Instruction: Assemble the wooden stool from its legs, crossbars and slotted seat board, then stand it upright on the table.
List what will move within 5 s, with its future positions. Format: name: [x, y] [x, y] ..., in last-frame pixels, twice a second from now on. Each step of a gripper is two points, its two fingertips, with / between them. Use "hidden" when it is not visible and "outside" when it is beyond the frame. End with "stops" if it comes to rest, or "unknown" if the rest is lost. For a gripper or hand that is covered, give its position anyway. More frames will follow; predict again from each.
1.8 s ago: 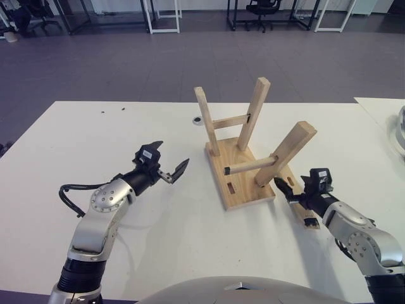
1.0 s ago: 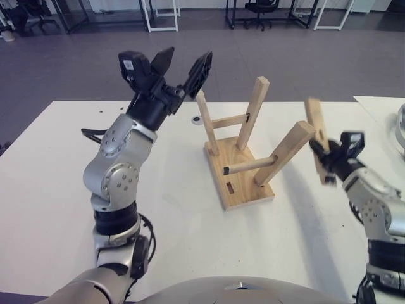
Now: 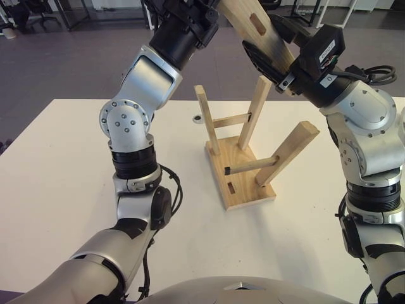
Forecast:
wooden stool assembly: [247, 152] [247, 152] [240, 152] [233, 151] [229, 151] [225, 151] [224, 151] [225, 152] [228, 149] [230, 147] [231, 147]
wooden leg with black-tipped tenon: [260, 32] [190, 100] [168, 149] [175, 161] [180, 157] [186, 153] [188, 153] [191, 154] [196, 155] [200, 156] [200, 155]
left gripper: outside [159, 96]/[137, 99] [157, 122]/[142, 127] [162, 135]/[151, 142] [173, 130]/[160, 136] [184, 125]/[170, 129] [187, 126]/[174, 130] [198, 130]/[174, 131] [205, 111]/[179, 107] [195, 58]/[162, 54] [193, 44]/[156, 40]
right gripper: [243, 42]/[270, 15] [292, 85]/[317, 73] [278, 152]/[297, 141] [245, 173]/[258, 156] [226, 153]/[238, 132] [208, 133]/[217, 107] [205, 146]/[217, 118] [206, 156]/[219, 126] [239, 122]/[255, 104] [264, 96]/[283, 87] outside

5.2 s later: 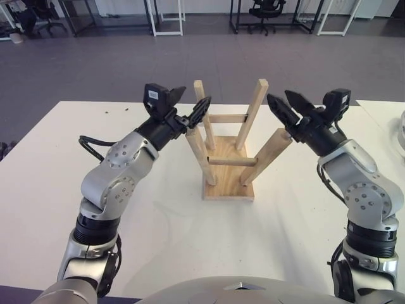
wooden stool assembly: [231, 147] [223, 163] [218, 174] [221, 170] [221, 166] [220, 157] [223, 163] [222, 164] [223, 150] [213, 166] [204, 177]
wooden leg with black-tipped tenon: [200, 155] [182, 160] [173, 156] [180, 142] [183, 143] [189, 148] [191, 156] [191, 157] hidden [161, 220] [159, 206]
left gripper: [211, 96]/[186, 87] [152, 134]/[131, 125] [151, 197]/[136, 182] [176, 192]/[160, 178] [173, 196]/[155, 183] [159, 182]/[140, 167] [163, 204]/[153, 182] [181, 202]/[174, 180] [169, 161]/[160, 154] [165, 143]/[154, 149] [153, 130]/[146, 142]
right gripper: [267, 94]/[285, 91] [273, 152]/[282, 139] [255, 215]/[263, 195] [262, 193]/[275, 179] [266, 192]/[278, 178] [275, 192]/[286, 175] [276, 205]/[284, 185] [259, 204]/[269, 185] [276, 167]/[285, 160] [273, 148]/[282, 152] [283, 144]/[276, 159]

